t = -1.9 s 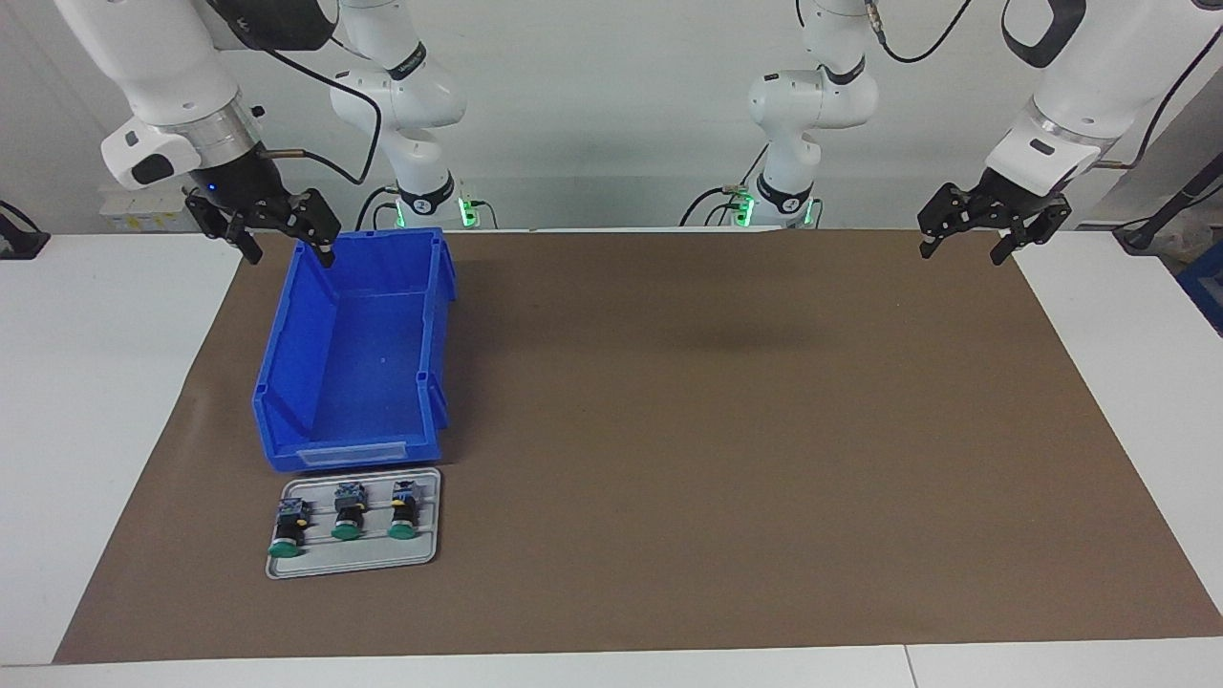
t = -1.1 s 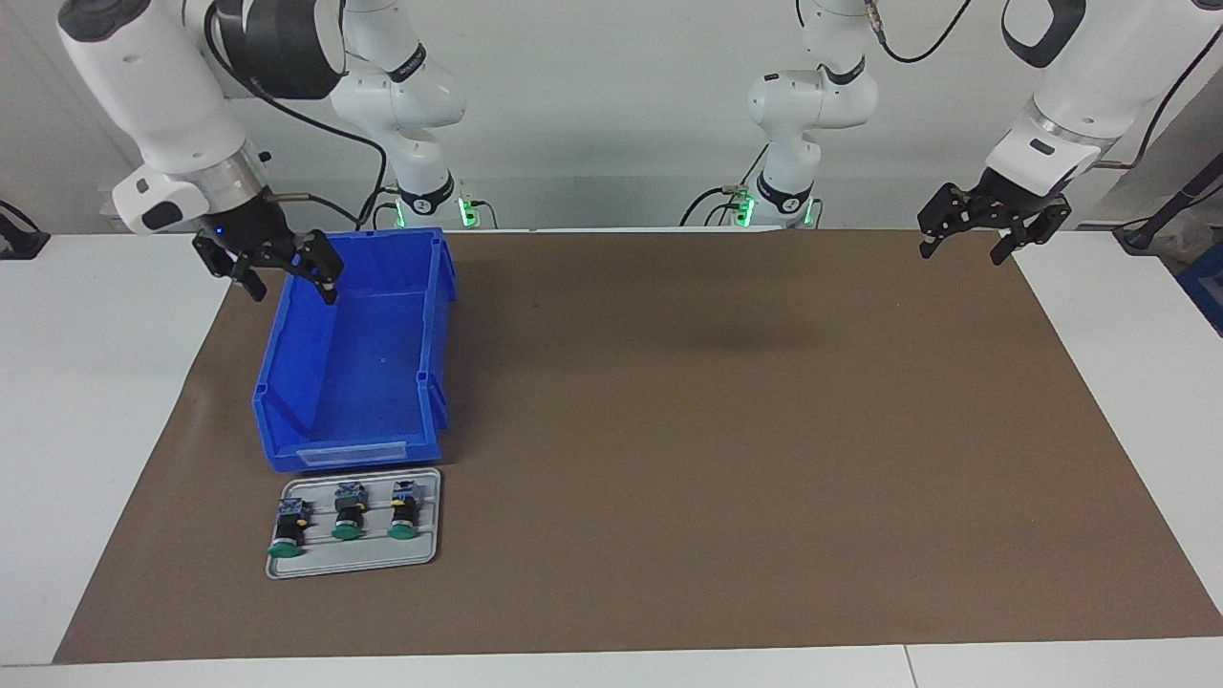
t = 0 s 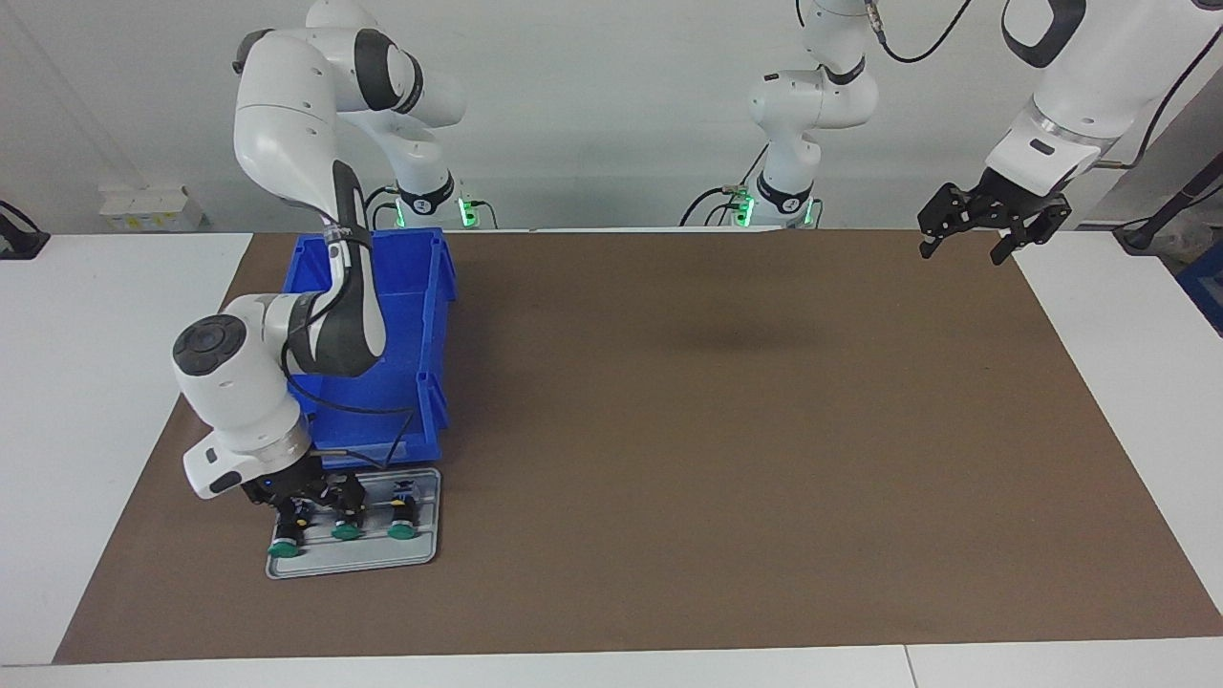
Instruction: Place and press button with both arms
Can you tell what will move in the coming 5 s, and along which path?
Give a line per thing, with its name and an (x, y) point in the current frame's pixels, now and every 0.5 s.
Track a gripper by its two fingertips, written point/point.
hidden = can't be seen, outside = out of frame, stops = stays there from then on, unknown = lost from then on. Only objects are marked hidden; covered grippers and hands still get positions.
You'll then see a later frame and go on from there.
green-capped push button: (348, 510) (348, 510) (349, 510) (345, 506) (327, 489) (341, 470) (442, 449) (543, 429) (618, 419) (642, 430) (650, 435)
robot's right gripper: (292, 512)/(348, 517) (317, 520)/(368, 522) (327, 521)/(371, 521) (341, 519)/(364, 520) (327, 513)/(351, 513) (333, 466)/(361, 465) (502, 419)/(526, 426) (576, 408)/(592, 424) (636, 423)/(644, 441) stops

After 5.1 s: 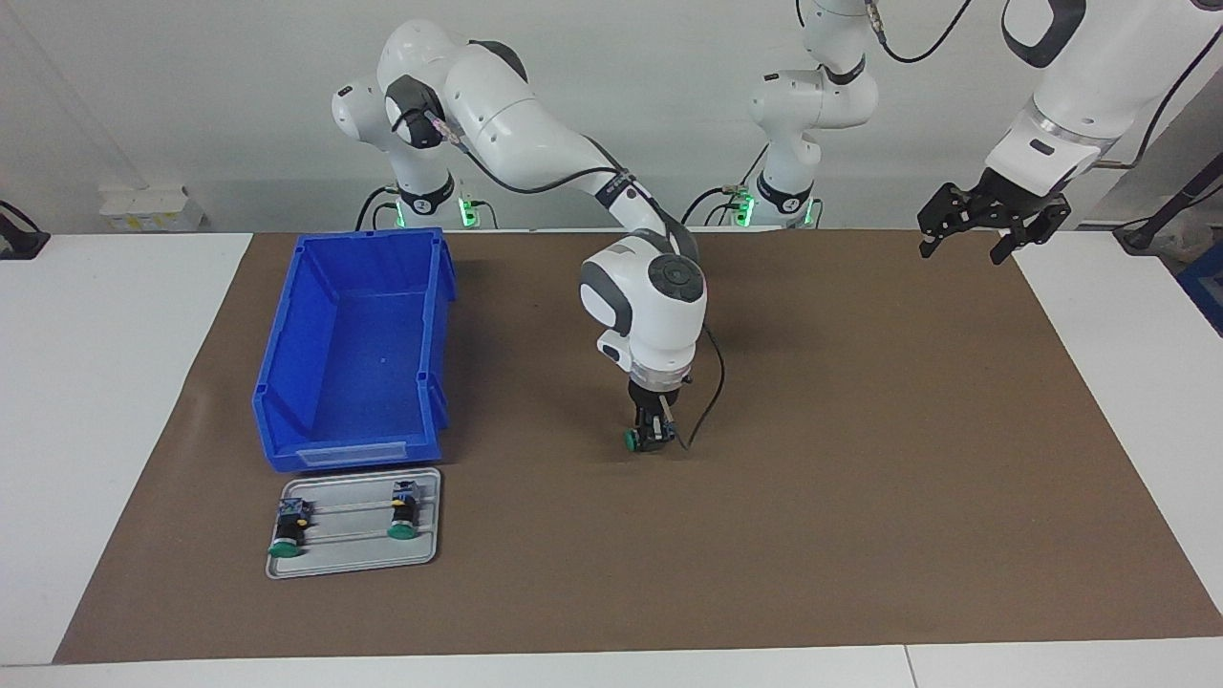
robot's left gripper: (929, 251)/(996, 256) (928, 252)/(995, 257) (910, 249)/(980, 270) (851, 261)/(911, 300) (777, 341)/(801, 371) (717, 371)/(737, 403) (658, 408)/(676, 441) (641, 420)/(659, 452) (632, 428)/(649, 457) (636, 436)/(644, 451) (639, 429)/(649, 444)
robot's right gripper: (640, 426)/(644, 450) (626, 413)/(631, 457) (497, 379)/(509, 432) (377, 251)/(416, 291) (366, 200)/(429, 210) (333, 209)/(395, 210) (296, 254)/(358, 255) (300, 259)/(363, 260) (293, 247)/(358, 248) stops

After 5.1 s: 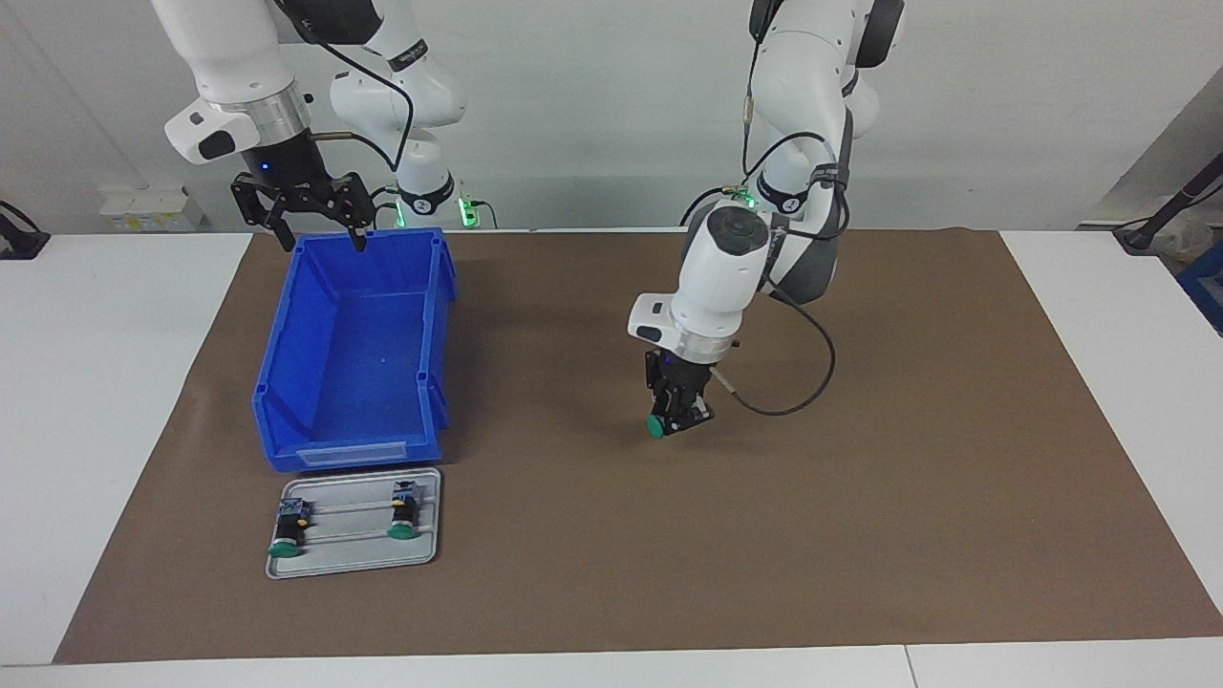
green-capped push button: (671, 419) (691, 411) (712, 403) (721, 398) (708, 398) (706, 394) (705, 389) (707, 383) stops
robot's left gripper: (654, 419)/(664, 434) (718, 392)/(729, 408) (735, 390)/(747, 406) (715, 390)/(728, 405) (700, 393)/(712, 407) (697, 384)/(709, 397) (699, 381)/(710, 394) (704, 378)/(715, 391) (709, 364)/(736, 396) (727, 362)/(754, 395) (777, 358)/(804, 393)

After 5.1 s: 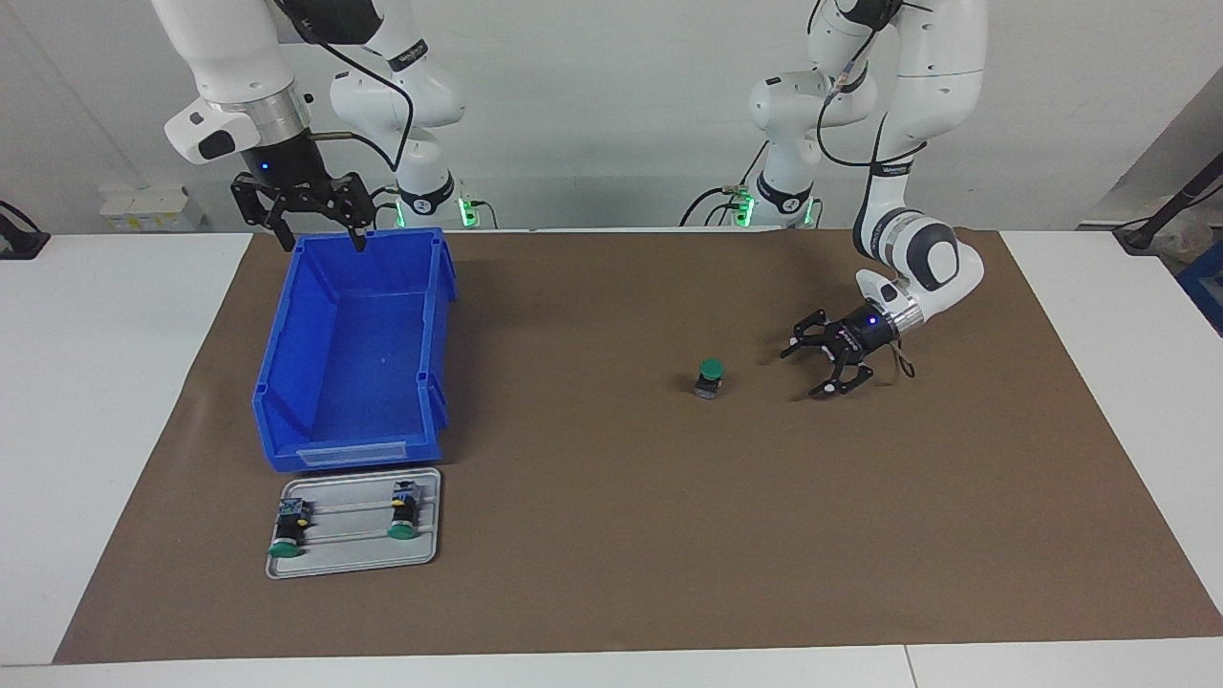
robot's left gripper: (784, 358)/(811, 393) (797, 353)/(822, 391) (817, 322)/(842, 355) (803, 316)/(833, 340) (773, 328)/(774, 328) (742, 341)/(742, 341) (733, 353)/(733, 353) (715, 372)/(716, 372) (715, 376)/(715, 376) (715, 377)/(715, 377) (720, 356)/(738, 360)

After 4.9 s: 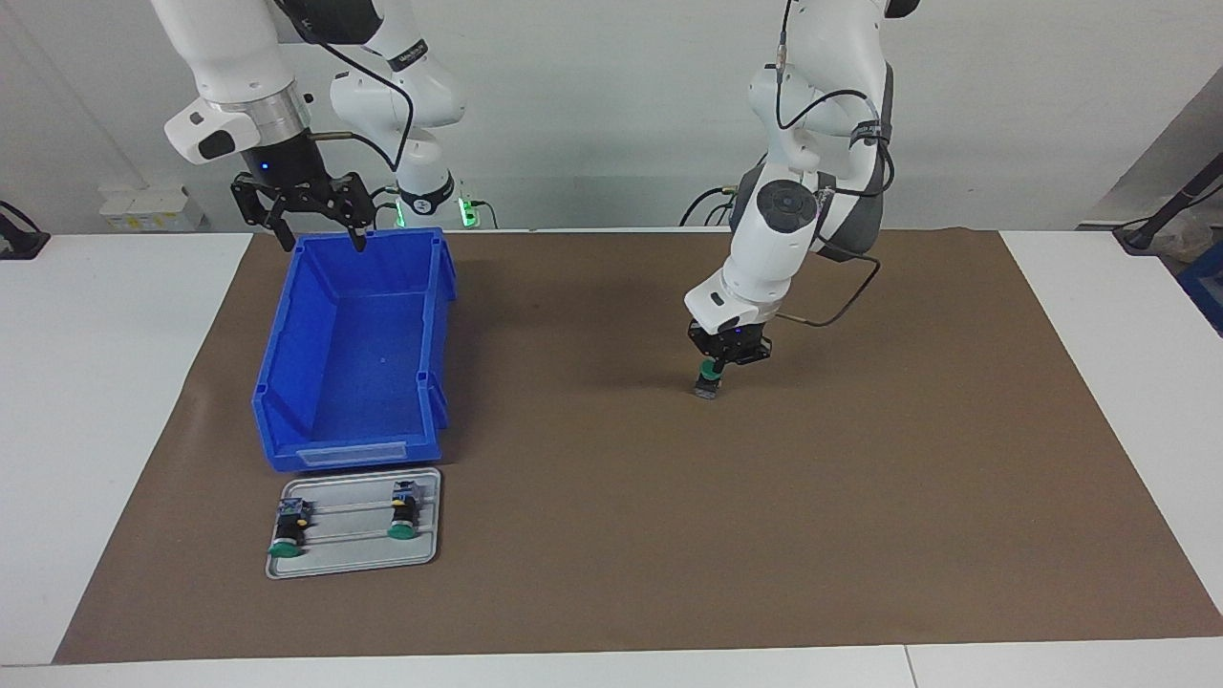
robot's left gripper: (717, 362)/(726, 364) (762, 341)/(813, 349) (832, 333)/(892, 342) (919, 272)/(988, 280) (930, 249)/(1000, 257) stops
robot's right gripper: (293, 247)/(358, 247) (293, 247)/(358, 247) (292, 246)/(358, 247) (268, 238)/(334, 240) (294, 238)/(358, 241) (423, 286)/(490, 285) (595, 354)/(654, 357) (682, 377)/(729, 385) stops

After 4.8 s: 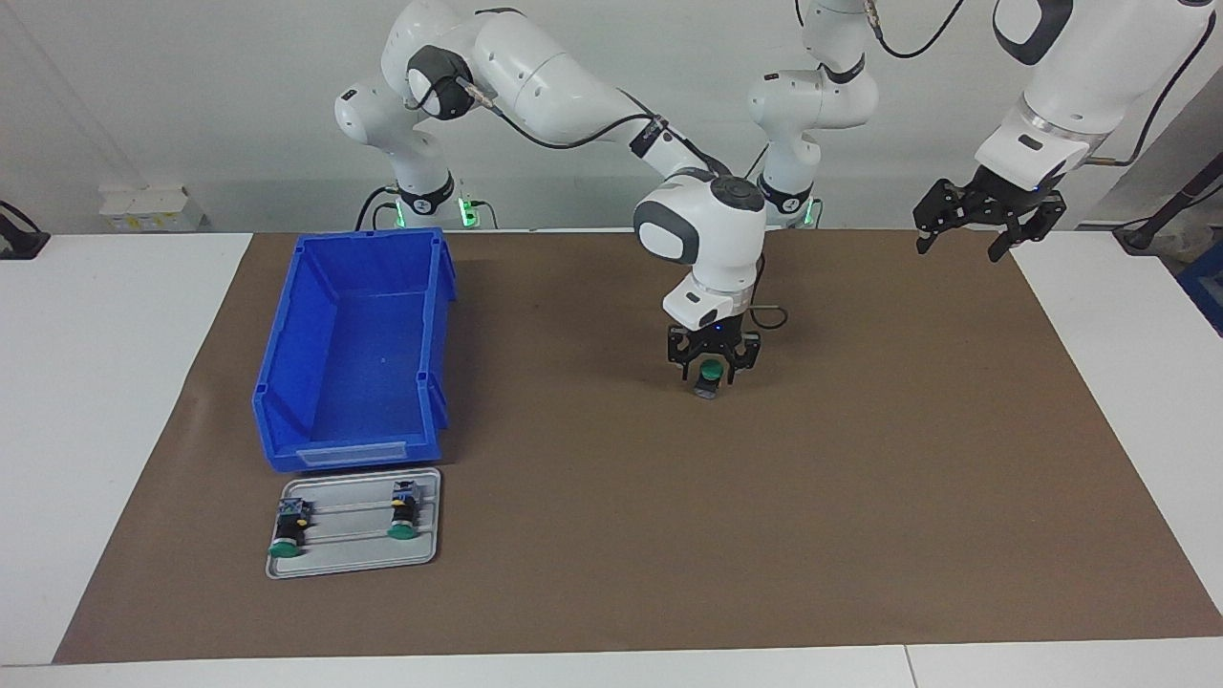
green-capped push button: (709, 378) (709, 378) (709, 378) (709, 378) (709, 378) (709, 378) (708, 379) (707, 380) (688, 389) (588, 395) (452, 392)
robot's right gripper: (687, 377)/(728, 380) (684, 379)/(724, 380) (685, 381)/(728, 381) (683, 382)/(725, 383) (689, 384)/(728, 385) (690, 385)/(726, 386) (693, 388)/(719, 389) (694, 387)/(718, 388) (679, 395)/(703, 397) (574, 402)/(604, 408) (401, 394)/(432, 403)

